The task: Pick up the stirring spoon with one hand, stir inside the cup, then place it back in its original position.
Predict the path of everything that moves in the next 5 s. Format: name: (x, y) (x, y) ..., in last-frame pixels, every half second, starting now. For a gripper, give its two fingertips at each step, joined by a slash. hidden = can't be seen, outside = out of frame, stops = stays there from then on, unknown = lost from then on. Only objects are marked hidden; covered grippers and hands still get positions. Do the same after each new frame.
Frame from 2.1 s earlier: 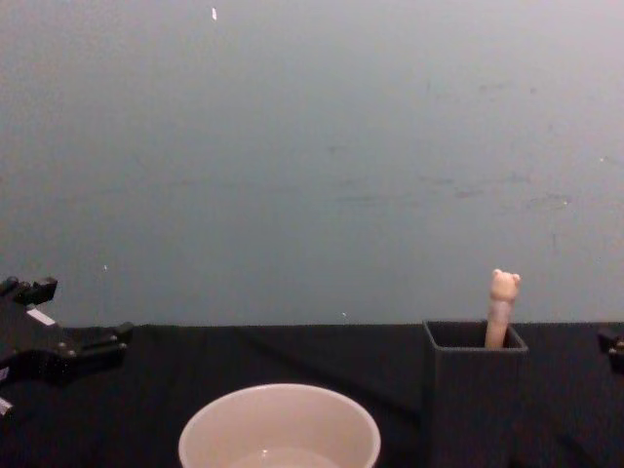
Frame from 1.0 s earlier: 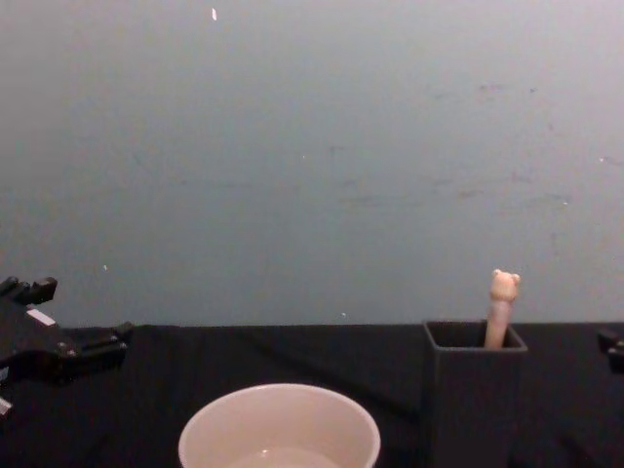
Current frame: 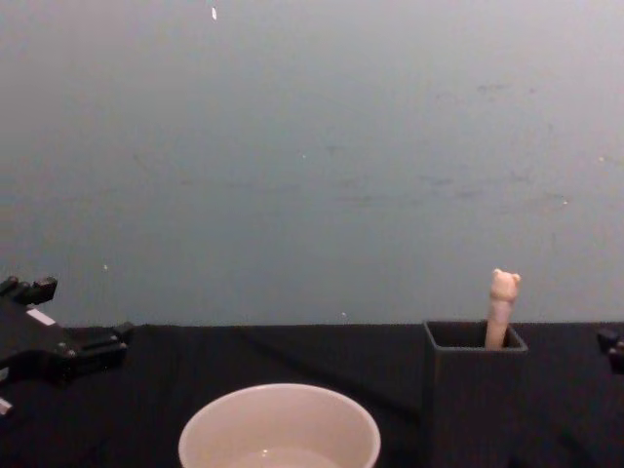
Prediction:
metal spoon with bear-shaped handle: (489, 371) (489, 371) (489, 371) (489, 371) (489, 371) (489, 371) (489, 365) (488, 357) (487, 350) (490, 259) (455, 200)
right gripper: (603, 339)/(622, 310) (597, 334)/(622, 306) (566, 323)/(612, 298) (514, 315)/(575, 293) (468, 306)/(530, 287) (461, 304)/(521, 286) (466, 295)/(518, 281) (473, 283)/(513, 273) (479, 271)/(509, 266) (492, 175)/(521, 173) (460, 113)/(491, 112)

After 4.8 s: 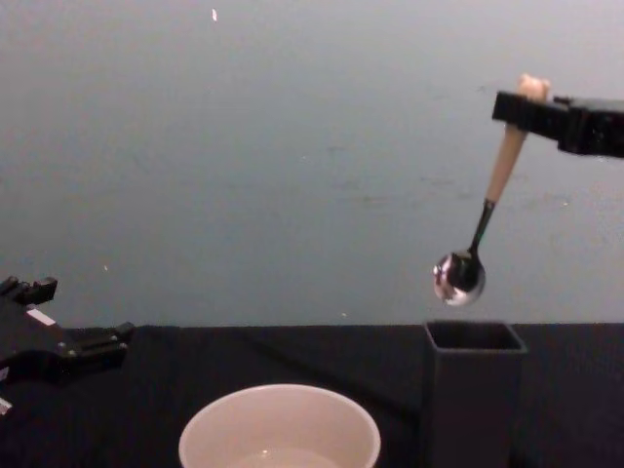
metal spoon with bear-shaped handle: (492, 192) (398, 213) (329, 272) (277, 357) (296, 370) (316, 382) (314, 405) (278, 410) (279, 392) (311, 388) (314, 401)
right gripper: (500, 105)/(531, 105) (400, 124)/(430, 121) (322, 188)/(353, 180) (260, 281)/(291, 267) (280, 295)/(310, 282) (299, 309)/(329, 296) (296, 331)/(328, 317) (258, 335)/(290, 320) (260, 318)/(291, 305) (294, 313)/(325, 301) (298, 324)/(329, 312)

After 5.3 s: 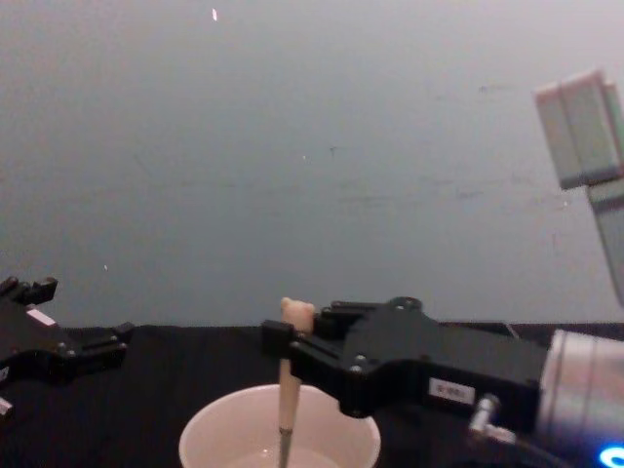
metal spoon with bear-shaped handle: (287, 415) (275, 389) (304, 385) (324, 395) (299, 387) (275, 379) (300, 375) (320, 378) (295, 389) (271, 383) (283, 356)
right gripper: (269, 337)/(302, 323) (255, 316)/(287, 303) (288, 312)/(317, 300) (306, 321)/(337, 308) (281, 314)/(312, 301) (256, 307)/(287, 295) (283, 302)/(312, 291) (305, 302)/(336, 291) (281, 309)/(315, 297) (253, 304)/(286, 293) (268, 278)/(300, 268)

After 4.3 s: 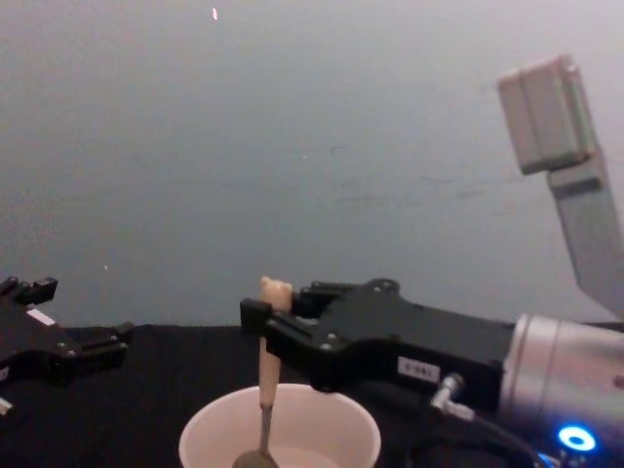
metal spoon with bear-shaped handle: (266, 394) (279, 367) (291, 340) (303, 313) (370, 196) (457, 174) (492, 211) (485, 259) (476, 312) (472, 344) (474, 357)
right gripper: (248, 315)/(281, 303) (262, 289)/(294, 278) (276, 262)/(308, 253) (291, 236)/(322, 227) (367, 108)/(400, 104) (455, 88)/(488, 83) (489, 128)/(520, 123) (479, 178)/(510, 174) (469, 232)/(499, 228) (465, 265)/(495, 260) (466, 281)/(495, 276)

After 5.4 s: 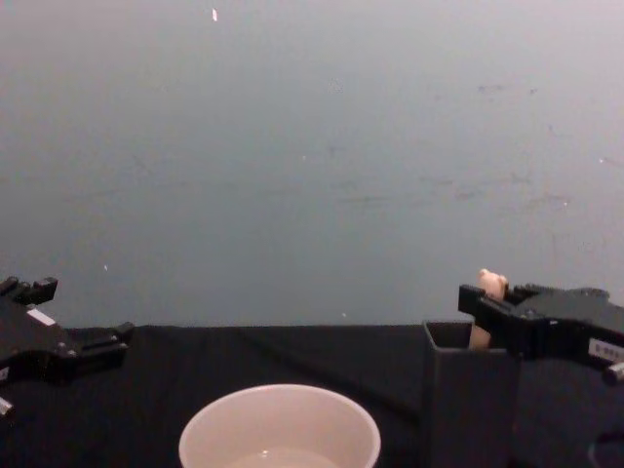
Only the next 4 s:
right gripper: (465, 298)/(494, 292) (457, 298)/(495, 287) (454, 286)/(502, 272) (474, 231)/(538, 219) (503, 207)/(578, 195) (555, 297)/(622, 279) (547, 339)/(622, 314) stops

